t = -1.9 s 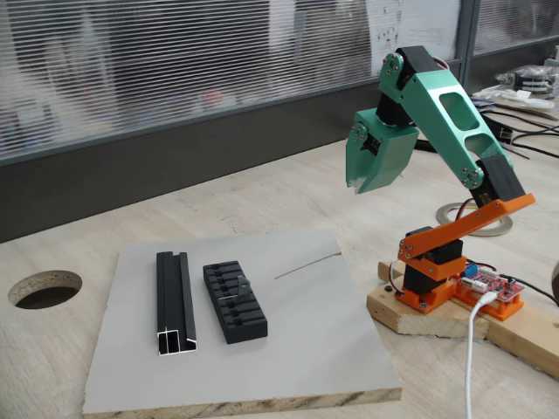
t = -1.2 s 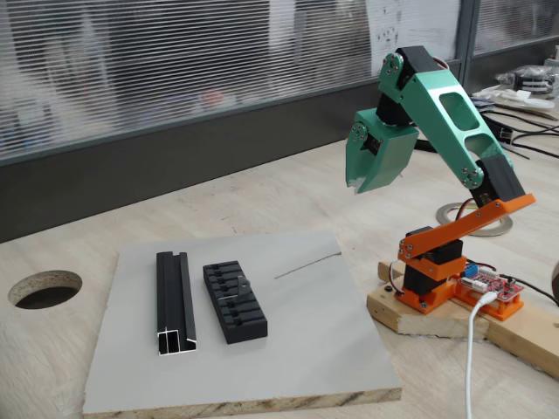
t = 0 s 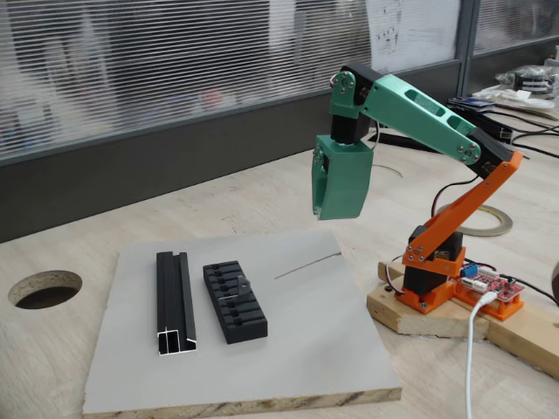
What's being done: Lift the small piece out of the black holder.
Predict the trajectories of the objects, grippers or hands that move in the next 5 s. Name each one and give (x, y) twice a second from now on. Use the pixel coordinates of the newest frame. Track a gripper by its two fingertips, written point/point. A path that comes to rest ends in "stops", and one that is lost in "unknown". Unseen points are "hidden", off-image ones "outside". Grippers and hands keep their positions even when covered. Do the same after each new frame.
gripper: (348, 231)/(347, 227) (312, 245)/(311, 240) (317, 270)/(315, 265) (278, 270)/(277, 265) (279, 291)/(277, 286) (279, 292)/(275, 282) (281, 295)/(273, 276) (266, 297)/(259, 279) (266, 299)/(259, 281) (267, 303)/(259, 285) (268, 305)/(260, 287)

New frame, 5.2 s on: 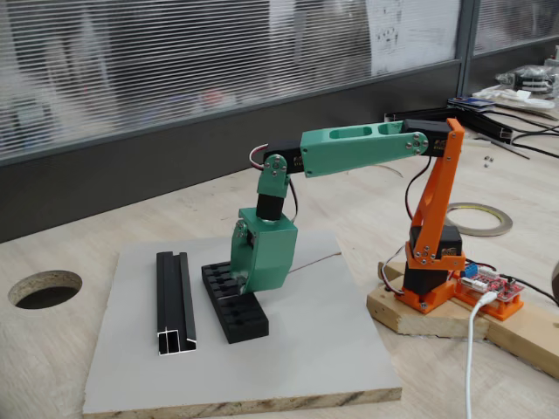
small metal angle bracket: (237, 291) (238, 295) (236, 293) (214, 251) (207, 211) (211, 193) stops
gripper: (268, 305)/(262, 291) (268, 303)/(267, 302) (266, 302)/(265, 300) (239, 267)/(238, 265) (233, 218)/(233, 216) (236, 209)/(236, 207) stops

